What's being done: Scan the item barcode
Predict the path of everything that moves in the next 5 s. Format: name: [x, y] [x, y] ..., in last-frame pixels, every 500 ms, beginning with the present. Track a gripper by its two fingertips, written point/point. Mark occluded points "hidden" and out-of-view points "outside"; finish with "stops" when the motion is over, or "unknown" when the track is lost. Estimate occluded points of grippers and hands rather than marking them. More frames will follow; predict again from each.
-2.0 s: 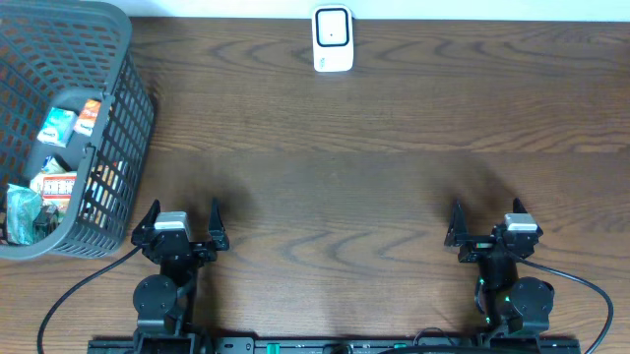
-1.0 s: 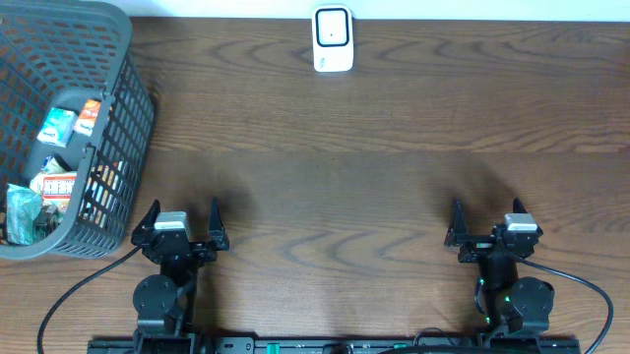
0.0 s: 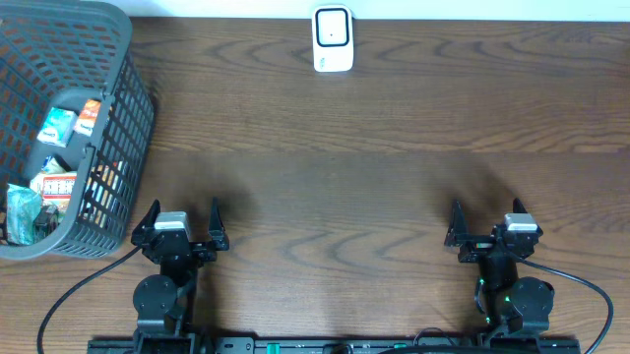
robot's left gripper: [158, 201]/[211, 199] [165, 198]/[217, 199] [194, 185]/[243, 216] [165, 103]/[229, 124] [28, 28]/[102, 16] outside/[27, 77] [2, 160]/[44, 120] [22, 183]/[56, 148] [43, 187]/[80, 151] [59, 197]/[93, 163] [79, 189]/[81, 187]

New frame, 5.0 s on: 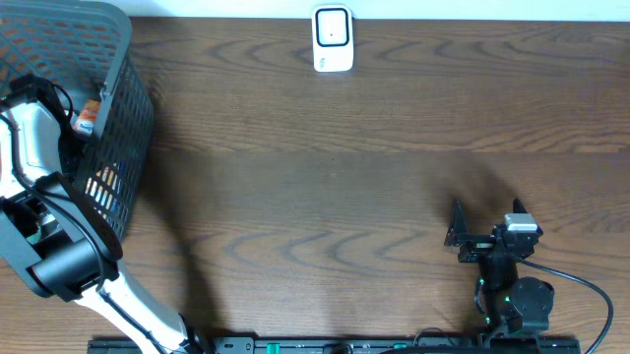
yellow snack bag: [76, 192] [59, 153] [66, 103] [247, 102] [294, 145] [306, 200] [306, 200] [308, 200] [325, 175] [328, 170] [328, 170]
robot's left gripper: [79, 189]/[81, 187] [38, 141]/[39, 139] outside [228, 33]/[230, 32] [321, 90]/[328, 91] [255, 163]/[293, 168] [269, 226]/[296, 228] [310, 225]/[335, 224] [370, 108]/[398, 110] [330, 141]/[334, 141] [331, 166]/[333, 167]

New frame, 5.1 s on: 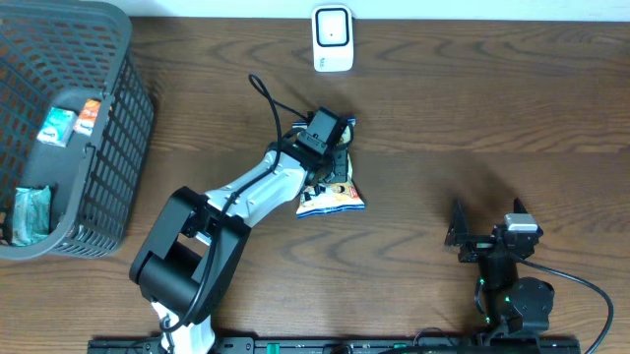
yellow snack bag: [328, 170] [328, 170] [328, 169] [332, 167] [339, 152] [339, 152] [338, 151] [337, 146] [337, 139] stops
robot's left gripper: [331, 164]/[333, 164] [321, 148]/[323, 148] [319, 179]/[321, 179] [322, 149]/[324, 149] [332, 134]/[336, 136] [336, 176]/[340, 177] [328, 212]/[331, 213] [316, 183]/[319, 184] [315, 143]/[318, 144] [322, 149]/[325, 149] [330, 151]/[334, 151]

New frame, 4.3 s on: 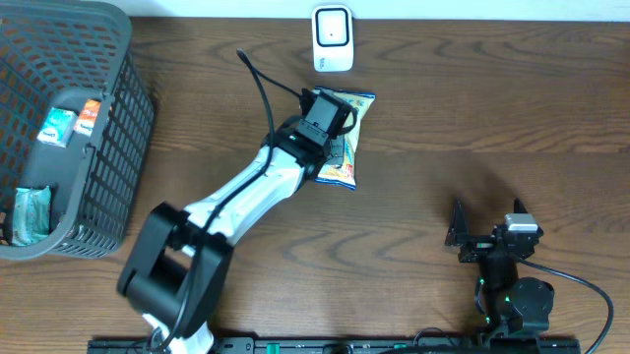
robot's left gripper: [319, 137]/[322, 137] [329, 154]/[333, 154] [321, 123]/[330, 123] [325, 121]/[339, 122] [327, 124]/[345, 127] [330, 113]/[351, 117] [326, 123]/[347, 127] [337, 178]/[354, 185] [322, 189]/[338, 194] [311, 171]/[330, 175] [310, 151]/[329, 154]

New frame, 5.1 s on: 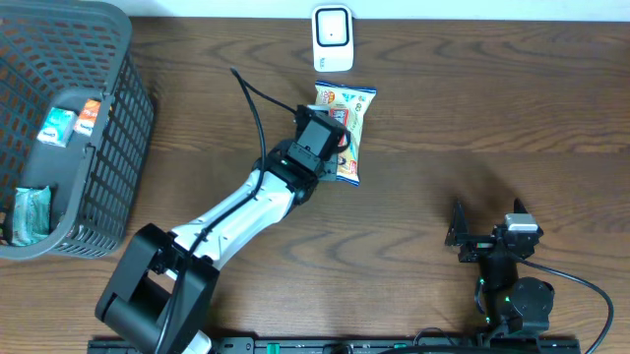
robot's left gripper: [305, 147]/[325, 149] [311, 161]/[333, 164] [316, 149]/[339, 152] [253, 87]/[286, 88] [79, 73]/[152, 57] outside/[8, 92] [10, 196]/[54, 169] [15, 205]/[61, 190] [13, 206]/[53, 194] [40, 211]/[42, 211] outside/[1, 176]

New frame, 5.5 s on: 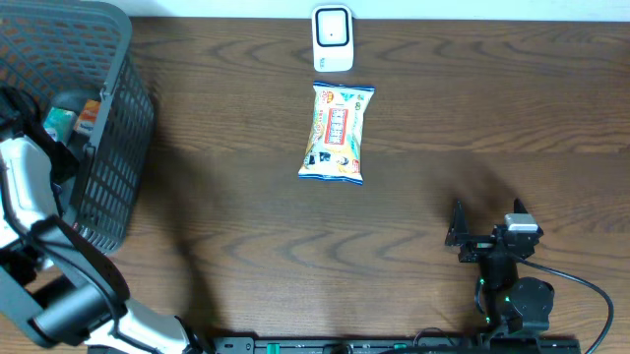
teal soft packet: hidden hidden [36, 206] [57, 92] [194, 54] [288, 100] [292, 123] [294, 133] stops
robot's left gripper: [16, 196]/[60, 176] [24, 220]/[62, 201] [49, 213]/[52, 211] [1, 97]/[4, 94] [251, 71]/[255, 71] [282, 109]/[288, 109] [275, 117]/[298, 114] [191, 46]/[225, 41] outside/[9, 42] [18, 102]/[64, 74] [52, 121]/[89, 93]

